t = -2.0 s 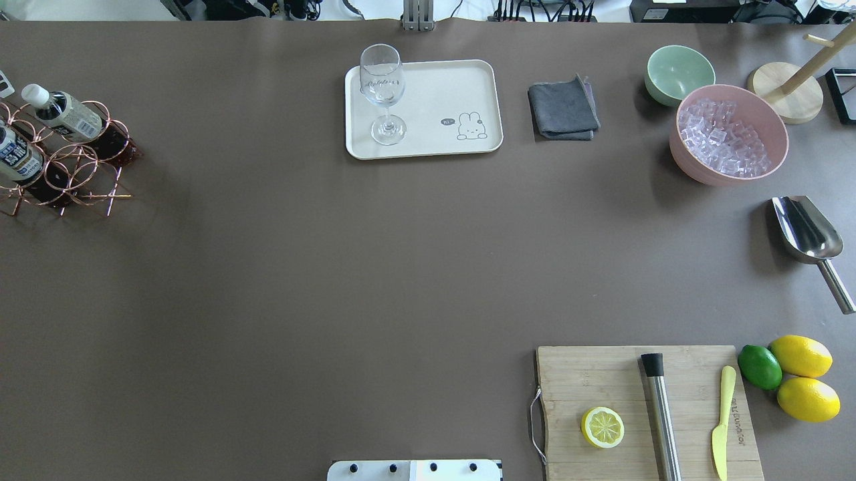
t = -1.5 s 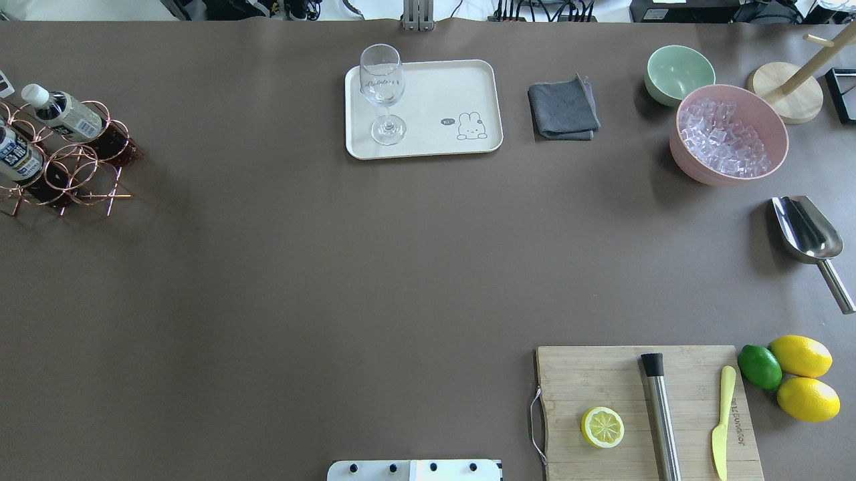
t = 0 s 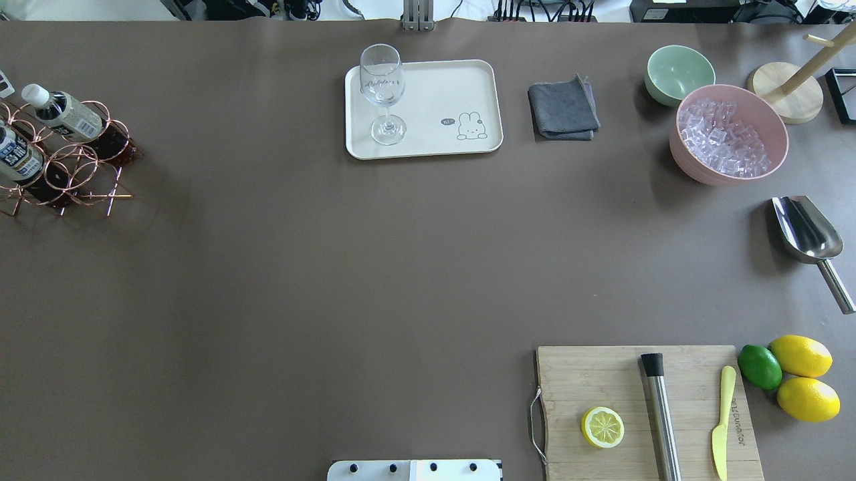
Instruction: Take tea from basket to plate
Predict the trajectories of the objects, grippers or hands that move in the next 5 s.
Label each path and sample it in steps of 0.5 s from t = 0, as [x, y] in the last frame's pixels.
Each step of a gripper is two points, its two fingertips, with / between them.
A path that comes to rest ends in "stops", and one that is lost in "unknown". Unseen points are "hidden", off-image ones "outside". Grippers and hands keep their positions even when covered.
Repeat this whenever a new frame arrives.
copper wire basket: [40, 155] [36, 151] [40, 141] [79, 134] [132, 140] [182, 149] [232, 158] [282, 188] [345, 227] [381, 257] [385, 292]
tea bottle with white cap: [80, 126] [77, 120] [86, 109] [134, 102] [190, 107] [238, 109] [285, 111] [334, 140] [395, 178] [432, 211] [442, 255]
tea bottle with white cap: [23, 163] [19, 160] [22, 150] [64, 145] [121, 154] [174, 163] [227, 172] [281, 204] [345, 243] [380, 275] [385, 311]
tea bottle with white cap: hidden hidden hidden [27, 106] [71, 109] [117, 118] [163, 126] [211, 160] [277, 199] [317, 227] [324, 258]
robot's left gripper: outside outside outside outside [30, 23]/[28, 38] [82, 25]/[83, 40] [143, 33]/[145, 49] [212, 81]/[216, 97] [300, 132]/[304, 148] [360, 195]/[362, 212] [372, 215]/[375, 232]
robot's right gripper: outside outside outside outside outside outside [819, 109]/outside [747, 99]/[784, 87] [669, 108]/[705, 89] [645, 89]/[681, 65] [586, 132]/[614, 101]

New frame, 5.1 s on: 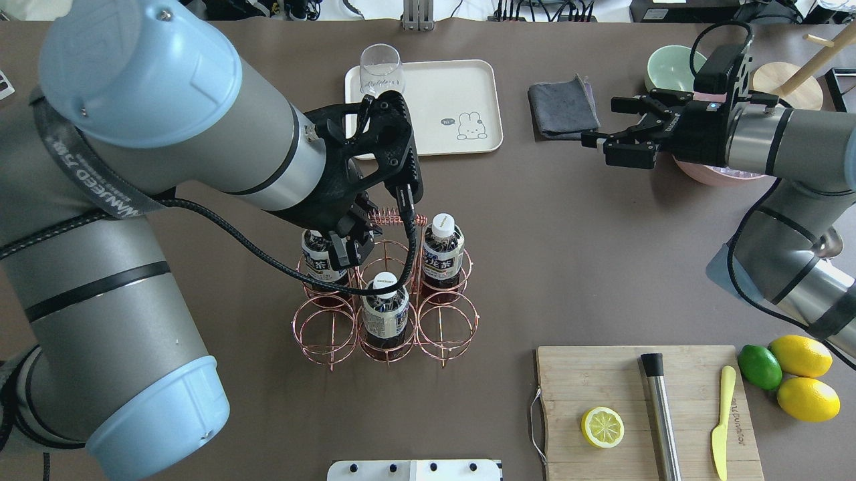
copper wire basket: [385, 295] [386, 294] [385, 294] [384, 293] [384, 291] [385, 289] [386, 288] [386, 284] stops
tea bottle with white cap: [443, 259] [443, 255] [442, 256] [441, 256] [440, 253] [440, 250] [439, 249] [437, 246] stops
robot's right gripper: [581, 138]/[608, 106] [546, 160]/[568, 123] [508, 177]/[530, 133] [471, 195]/[490, 158] [450, 224]/[470, 186] [442, 225]/[464, 187] [430, 216]/[454, 178] [428, 215]/[453, 176] [424, 217]/[450, 179] [422, 218]/[448, 179] [419, 221]/[445, 184]

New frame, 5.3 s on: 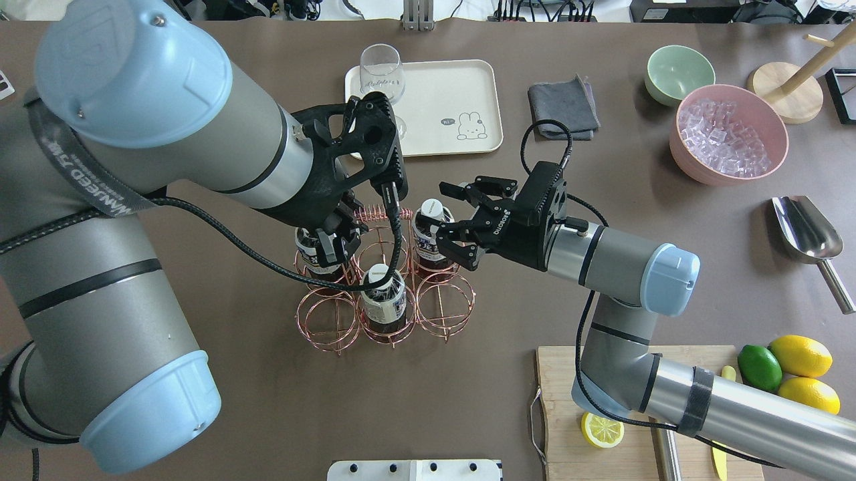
copper wire basket: [384, 278] [385, 278] [386, 278] [386, 274] [392, 266] [393, 264] [391, 263] [390, 261] [355, 239] [299, 205] [230, 181]
tea bottle with white cap: [433, 242] [432, 238] [431, 233] [431, 218] [434, 189] [448, 152] [484, 108] [520, 63] [514, 41] [484, 32] [471, 34]
tea bottle with white cap: [385, 301] [386, 301] [388, 300] [387, 295] [392, 288] [393, 287] [391, 286] [389, 285] [353, 262] [297, 225] [224, 201]
tea bottle with white cap: [321, 249] [321, 249] [321, 248] [323, 246] [328, 243] [329, 242] [330, 243] [331, 243] [297, 219] [242, 181] [168, 151]
robot's left gripper: [359, 213]/[361, 229] [358, 214]/[361, 230] [358, 214]/[360, 230] [357, 213]/[360, 229] [357, 213]/[359, 229] [357, 213]/[359, 229] [357, 214]/[359, 230] [351, 210]/[354, 226] [327, 177]/[330, 194] [249, 125]/[251, 141] [142, 90]/[143, 106]
robot's right gripper: [419, 217]/[439, 188] [422, 206]/[434, 189] [416, 200]/[428, 184] [411, 183]/[423, 168] [419, 144]/[432, 128] [424, 104]/[438, 88] [464, 34]/[478, 19] outside outside outside outside

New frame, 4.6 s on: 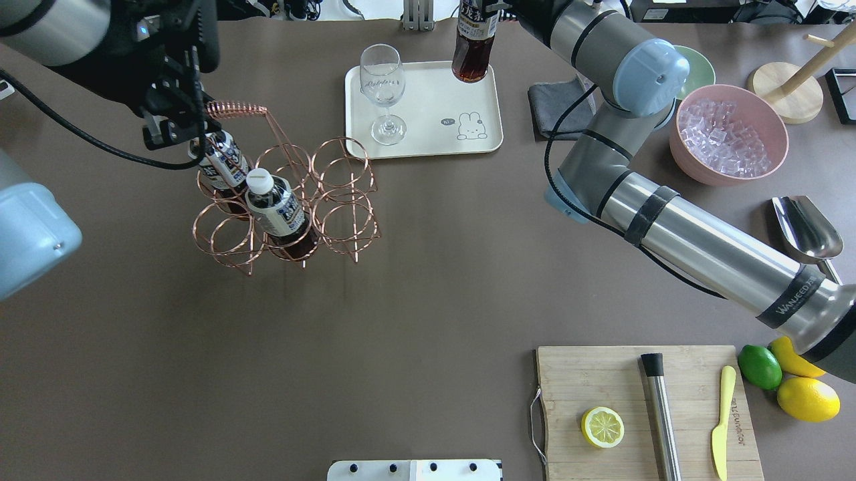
copper wire basket: [284, 195] [210, 174] [141, 149] [100, 150] [66, 157] [40, 165] [26, 168] [22, 159] [24, 152] stops
tea bottle with white cap: [475, 29] [470, 39] [467, 64] [467, 72] [467, 77] [469, 80] stops
tea bottle with white cap: [281, 215] [202, 194] [131, 166] [82, 165] [39, 171] [12, 181] [3, 186] [1, 177] [4, 170] stops
tea bottle with white cap: [226, 170] [146, 143] [76, 113] [40, 117] [12, 130] hidden hidden hidden hidden hidden hidden
robot's left gripper: [218, 112]/[219, 128] [117, 85]/[118, 100] [34, 53]/[33, 68] outside outside outside outside outside outside outside outside
robot's right gripper: outside outside [464, 10]/[480, 3] [464, 20]/[479, 13] [462, 27]/[477, 20] [465, 32]/[480, 25] [467, 34]/[482, 26] [469, 36]/[484, 28] [467, 39]/[487, 28] [458, 49]/[500, 26] [459, 43]/[502, 19]

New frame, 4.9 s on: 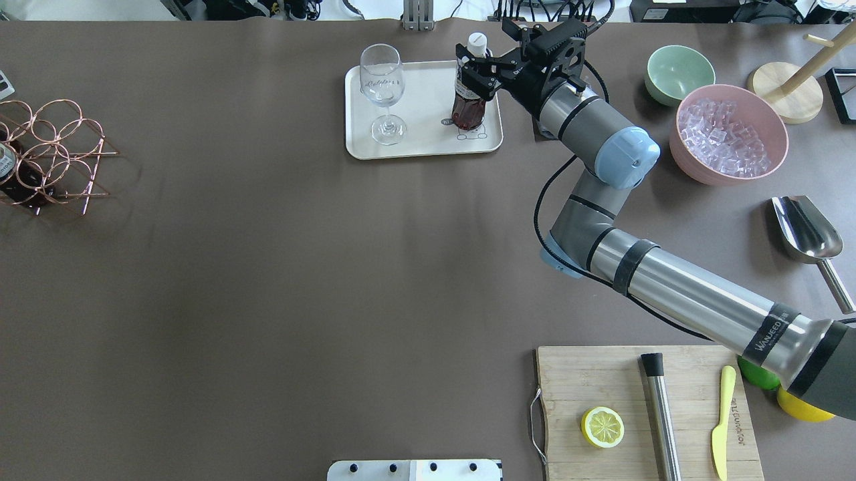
robot's right gripper: [459, 48]/[502, 24] outside outside [738, 35]/[787, 8] outside outside outside outside outside outside outside

